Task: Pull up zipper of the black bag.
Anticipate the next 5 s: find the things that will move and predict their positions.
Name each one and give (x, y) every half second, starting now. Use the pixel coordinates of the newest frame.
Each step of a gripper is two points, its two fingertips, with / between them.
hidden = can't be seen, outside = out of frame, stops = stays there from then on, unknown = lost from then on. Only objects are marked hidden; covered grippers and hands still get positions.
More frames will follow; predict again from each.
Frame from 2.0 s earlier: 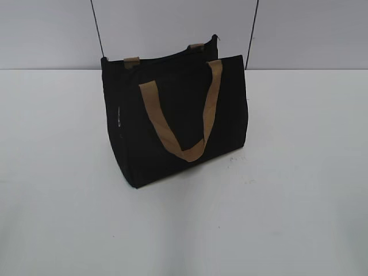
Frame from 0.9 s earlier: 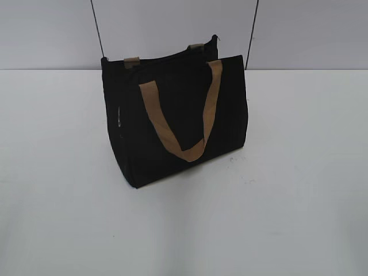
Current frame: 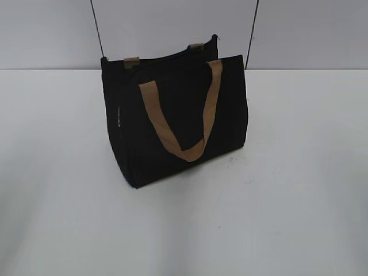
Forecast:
metal zipper pull with ring: (119, 117) (119, 117) (119, 117) (119, 117) (119, 117) hidden (113, 104) (94, 83) (107, 93) (109, 92) (112, 86)
robot's left gripper: outside (32, 87)/(47, 102) (77, 127)/(89, 146) (101, 133)/(110, 154) (115, 124)/(125, 141) (120, 131)/(127, 143) (116, 126)/(117, 128) (89, 76)/(90, 77) (72, 90)/(73, 91) (72, 95)/(73, 96) (76, 93)/(77, 94)
robot's right gripper: outside outside outside (348, 26)/outside (348, 26)/outside (347, 26)/outside (350, 1)/outside outside (158, 24)/(180, 15) (115, 60)/(137, 48) (118, 51)/(140, 38)

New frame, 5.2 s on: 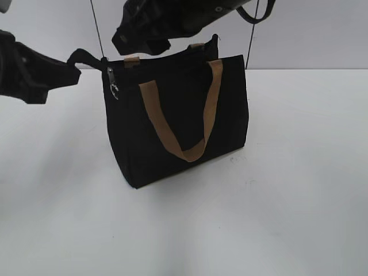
metal zipper pull with ring: (113, 84) (114, 69) (114, 64) (113, 64) (110, 63) (110, 62) (122, 59) (154, 55) (186, 51) (196, 53) (202, 55)
robot's left gripper: (75, 73)/(76, 74) (72, 40)/(73, 40) (72, 34)/(73, 35) (72, 34)/(73, 35) (72, 34)/(73, 35) (72, 34)/(73, 35) (71, 44)/(72, 45) (42, 92)/(43, 93) (34, 97)/(35, 97) (35, 95)/(36, 96) (23, 81)/(48, 93)
robot's right gripper: (118, 45)/(139, 32) (116, 65)/(136, 51) (116, 70)/(134, 56) (116, 72)/(133, 56) (106, 81)/(118, 65) (111, 74)/(114, 70) (115, 70)/(115, 70) (154, 66)/(154, 66) (194, 54)/(194, 54) (232, 49)/(232, 49) (241, 24)/(264, 14)

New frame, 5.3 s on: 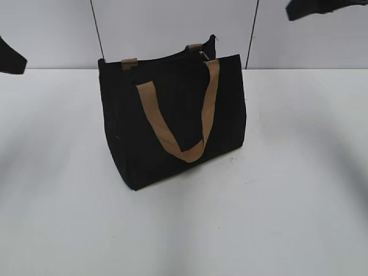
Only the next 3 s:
robot's left gripper: (1, 61)/(27, 67) outside outside outside outside outside outside
robot's right gripper: (291, 18)/(317, 13) outside outside outside outside outside outside

